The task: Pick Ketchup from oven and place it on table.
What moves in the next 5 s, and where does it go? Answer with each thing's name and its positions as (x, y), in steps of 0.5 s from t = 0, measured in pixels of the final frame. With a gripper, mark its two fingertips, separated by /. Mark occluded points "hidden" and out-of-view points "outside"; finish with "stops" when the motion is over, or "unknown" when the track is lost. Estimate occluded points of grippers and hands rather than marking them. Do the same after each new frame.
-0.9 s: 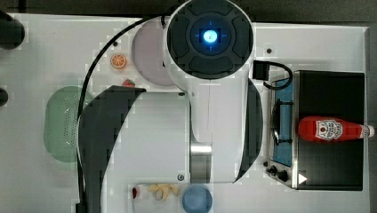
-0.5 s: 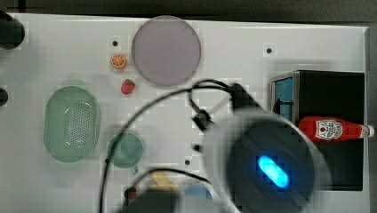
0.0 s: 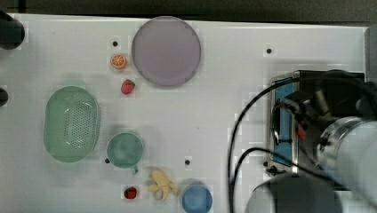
red ketchup bottle: (333, 129) (333, 129) (333, 130) (332, 132) (332, 133) hidden hidden hidden hidden hidden (201, 127)
gripper: (310, 149)/(292, 109) (334, 140)/(325, 106) (342, 150)/(342, 119) (335, 144)/(335, 122) (324, 143)/(322, 122) (257, 83)/(245, 61) (167, 104)/(150, 89) (216, 123)/(205, 108) (207, 132)/(194, 116) (211, 120)/(195, 97) (221, 101)/(198, 66)

